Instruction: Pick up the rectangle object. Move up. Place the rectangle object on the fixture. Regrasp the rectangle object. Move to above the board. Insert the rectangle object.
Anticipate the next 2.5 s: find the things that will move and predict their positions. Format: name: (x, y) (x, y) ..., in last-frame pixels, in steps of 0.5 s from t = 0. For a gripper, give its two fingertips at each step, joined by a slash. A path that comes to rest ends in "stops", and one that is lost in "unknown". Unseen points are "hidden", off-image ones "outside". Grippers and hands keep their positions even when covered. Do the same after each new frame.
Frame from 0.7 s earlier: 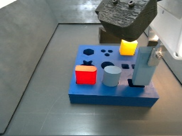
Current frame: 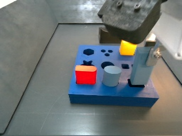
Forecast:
blue-gray rectangular block: (142, 66) (138, 71) (137, 76) (137, 77) (138, 78) (138, 79)
gripper: (151, 65)/(145, 56) (144, 74)/(139, 64) (141, 82)/(137, 72) (143, 85)/(139, 74) (143, 85)/(139, 74) (143, 86)/(139, 76)

